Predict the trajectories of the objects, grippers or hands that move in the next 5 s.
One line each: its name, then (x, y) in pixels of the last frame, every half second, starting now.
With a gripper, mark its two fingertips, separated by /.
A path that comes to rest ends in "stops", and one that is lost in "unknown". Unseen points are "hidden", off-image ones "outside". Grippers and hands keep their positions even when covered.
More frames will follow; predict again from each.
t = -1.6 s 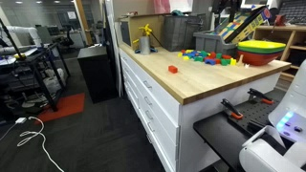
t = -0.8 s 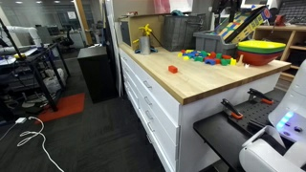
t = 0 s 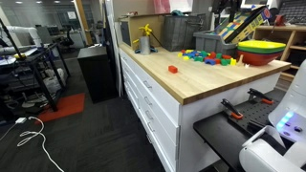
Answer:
gripper: (229, 22)/(217, 23) (228, 24)/(216, 25) (221, 28)/(209, 29) (216, 34)/(206, 35) (209, 39)/(200, 41) (203, 45)/(194, 47) (202, 50)/(194, 52) (203, 55)/(195, 57) (203, 56)/(195, 58) (203, 58)/(195, 60) (202, 58)/(194, 61)

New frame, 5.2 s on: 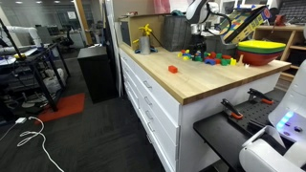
gripper: (202, 58)/(194, 61) (200, 62)/(192, 64) (193, 62)/(186, 62) (196, 47)/(190, 48) (197, 43)/(191, 44) (197, 43)/(191, 45) (196, 44)/(191, 45) (197, 50)/(192, 51) (195, 53)/(191, 54) (195, 56)/(193, 58) (196, 58)/(194, 60)

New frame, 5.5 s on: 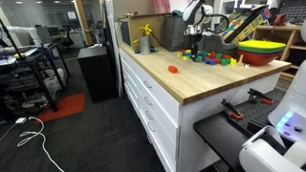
green block: (198, 59) (196, 59) (192, 59) (187, 58) (184, 61) (181, 63) (178, 65) (178, 67) stops
gripper: (195, 60)/(194, 60) (193, 60)/(192, 60) (189, 58)/(186, 59) (185, 58)/(182, 59) (183, 61)/(179, 61) (180, 63)/(176, 64) (178, 64)/(174, 65) (178, 66)/(174, 67) (178, 67)/(175, 67) (179, 67)/(175, 68) (181, 67)/(175, 68)

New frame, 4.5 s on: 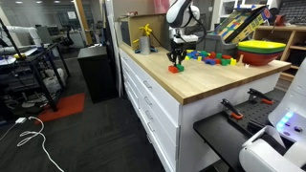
gripper: (179, 67)/(175, 68) (182, 67)/(175, 68) (181, 68)/(175, 69) (180, 68)/(176, 69) (181, 68)/(175, 69) (183, 62)/(171, 64) (179, 55)/(168, 56) (170, 57)/(160, 57) (167, 60)/(157, 60) (167, 66)/(157, 66) (166, 68)/(156, 68)

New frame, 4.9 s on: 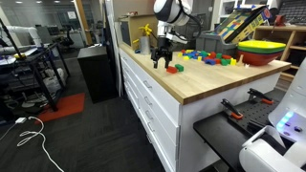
gripper: (166, 68)/(156, 68) (165, 69)/(155, 69) (164, 68)/(156, 70) (165, 68)/(157, 70) (166, 68)/(158, 70) (166, 68)/(158, 71) (166, 69)/(158, 71) (166, 69)/(158, 71) (166, 68)/(159, 71) (162, 63)/(153, 64) (172, 52)/(163, 52)

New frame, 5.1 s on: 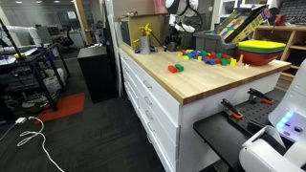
gripper: (174, 52)/(165, 52) (185, 48)/(176, 48) (192, 43)/(183, 44) (201, 47)/(192, 49) (206, 54)/(196, 56) (209, 60)/(199, 62) (209, 61)/(200, 64) (200, 61)/(190, 63) (198, 55)/(188, 56) (202, 56)/(192, 57) (202, 59)/(192, 60)

